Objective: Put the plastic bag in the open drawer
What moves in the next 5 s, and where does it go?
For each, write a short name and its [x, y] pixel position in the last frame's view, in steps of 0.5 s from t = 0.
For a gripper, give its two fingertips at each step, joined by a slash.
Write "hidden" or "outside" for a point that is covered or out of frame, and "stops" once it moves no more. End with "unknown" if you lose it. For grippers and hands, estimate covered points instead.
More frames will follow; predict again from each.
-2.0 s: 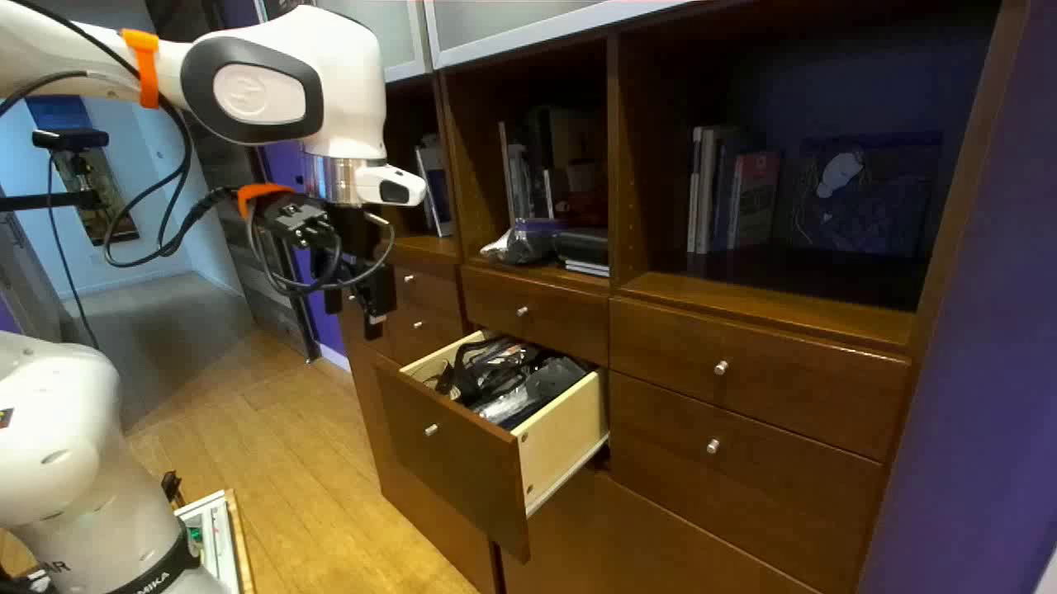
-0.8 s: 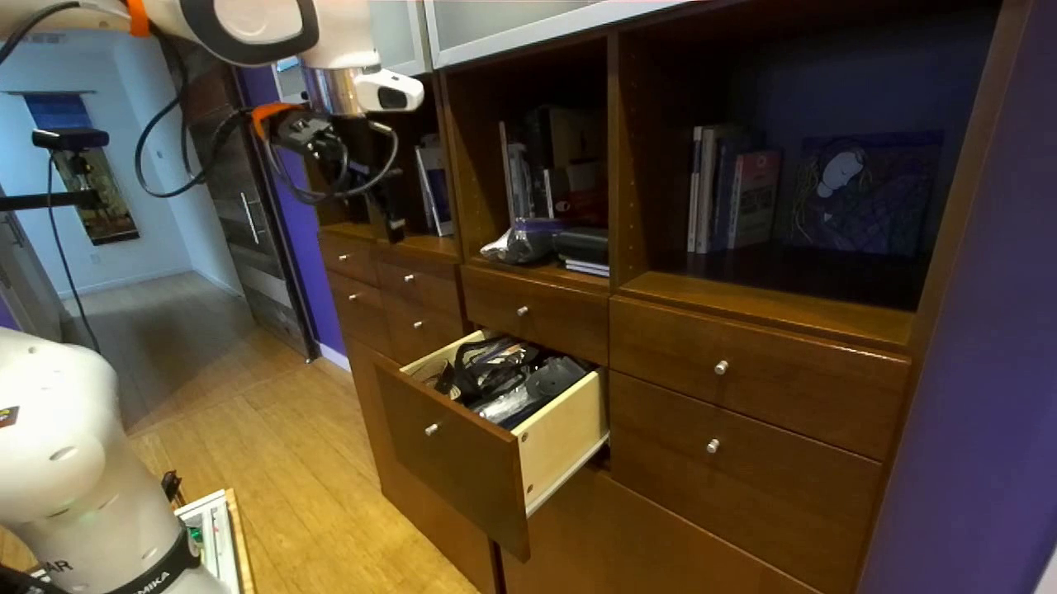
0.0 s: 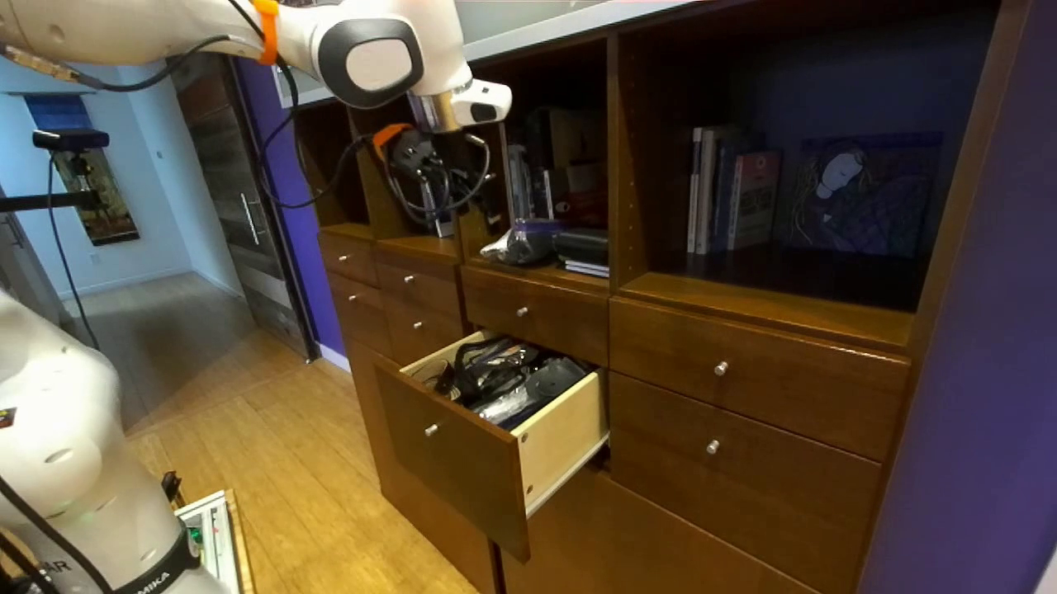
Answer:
clear plastic bag: [522, 243] [522, 243] [522, 243] [522, 243] [522, 243] [522, 243] [522, 243] [523, 244] [521, 237] [505, 227] [469, 282]
gripper: [495, 232]/[466, 214] [512, 244]/[488, 218] [518, 239]/[505, 221] [516, 225]/[514, 223] [522, 228]/[513, 216] [524, 228]/[518, 219] [529, 239]/[522, 228] [532, 240]/[531, 239] [521, 226]/[521, 225] [481, 197]/[480, 197] [446, 234]/[445, 234]

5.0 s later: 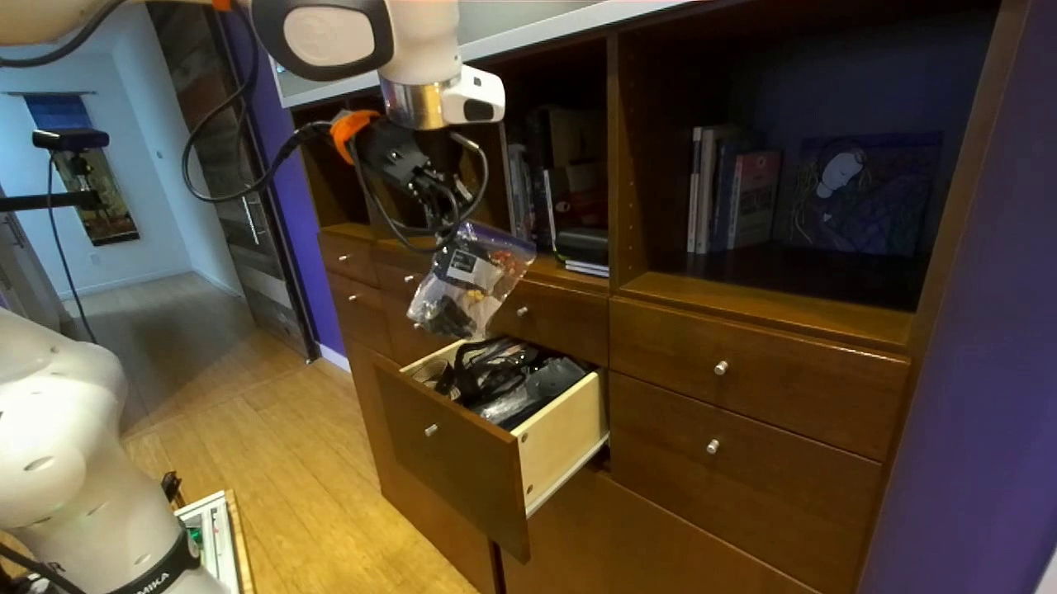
clear plastic bag: [469, 282] [460, 329] [473, 356] [489, 386] [491, 394] stops
gripper: [446, 234]/[445, 234] [438, 287]/[437, 286] [461, 325]/[460, 324] [491, 379]/[491, 379] [492, 407]/[491, 406] [496, 400]/[489, 392] [475, 342]/[459, 329] [443, 337]/[438, 328] [437, 358]/[436, 355] [436, 381]/[436, 381] [455, 382]/[455, 382]

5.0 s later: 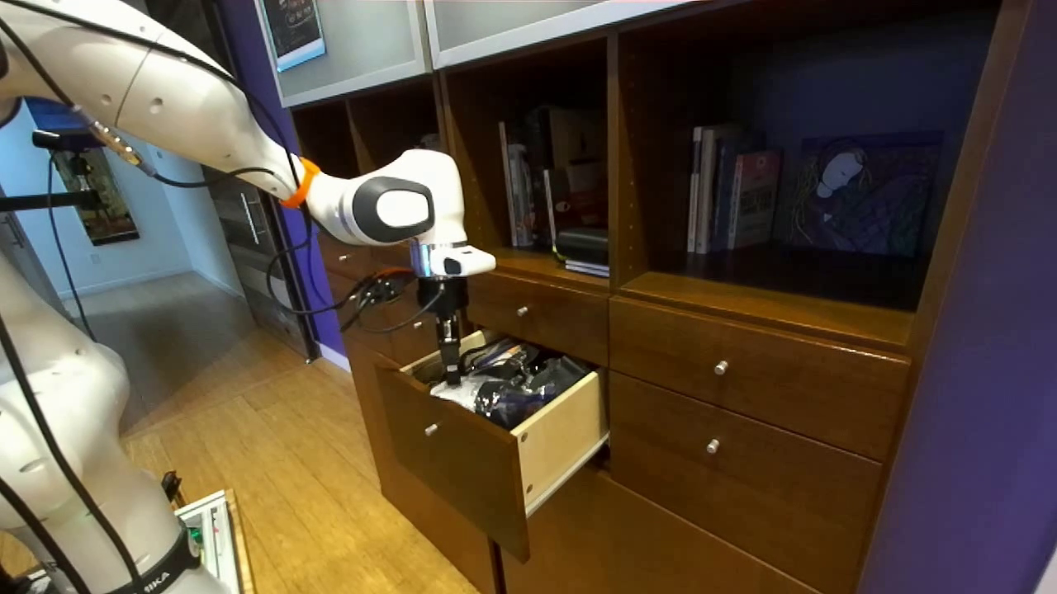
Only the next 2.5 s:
gripper: [455, 382]/[455, 382] [457, 389]/[457, 389] [453, 384]/[453, 384] [454, 367]/[454, 365] [460, 344]/[452, 337] [445, 338]/[433, 330]

